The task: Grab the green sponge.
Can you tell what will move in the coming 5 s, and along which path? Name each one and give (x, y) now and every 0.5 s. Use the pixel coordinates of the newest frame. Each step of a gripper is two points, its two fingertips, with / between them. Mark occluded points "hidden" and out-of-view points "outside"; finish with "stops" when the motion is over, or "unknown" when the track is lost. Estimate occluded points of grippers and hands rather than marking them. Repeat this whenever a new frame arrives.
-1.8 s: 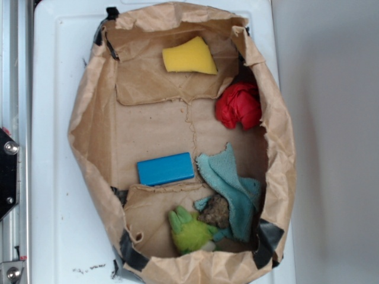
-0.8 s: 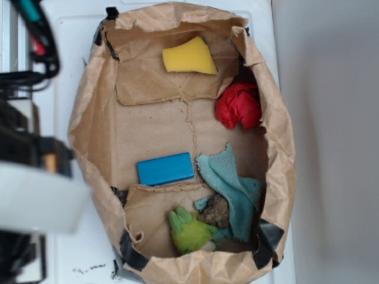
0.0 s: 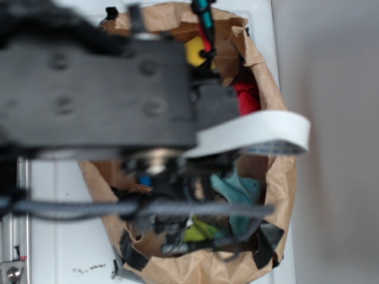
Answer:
robot's right gripper: (179, 121)/(185, 193) (208, 95)/(215, 158) (213, 84)/(220, 143) (214, 80)/(221, 137) (214, 79)/(221, 136) (219, 72)/(228, 126) (214, 57)/(223, 112) (215, 39)/(224, 94) (219, 33)/(230, 86) (209, 23)/(218, 77) (198, 26)/(204, 79)

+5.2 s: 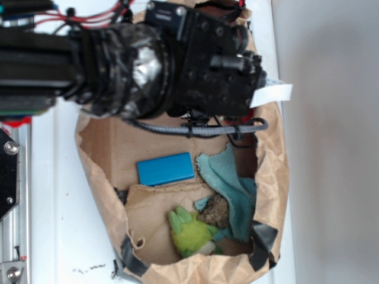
yellow and green sponge: hidden hidden hidden hidden (189, 57) (189, 57) hidden hidden hidden hidden (167, 90)
robot's right gripper: (193, 29)/(198, 82) (199, 27)/(205, 80) (204, 30)/(211, 81) (207, 34)/(213, 84) (210, 39)/(216, 87) (210, 50)/(215, 85) (212, 61)/(214, 79) (212, 65)/(214, 78) (207, 68)/(209, 81) (192, 71)/(193, 87) (196, 73)/(197, 89)

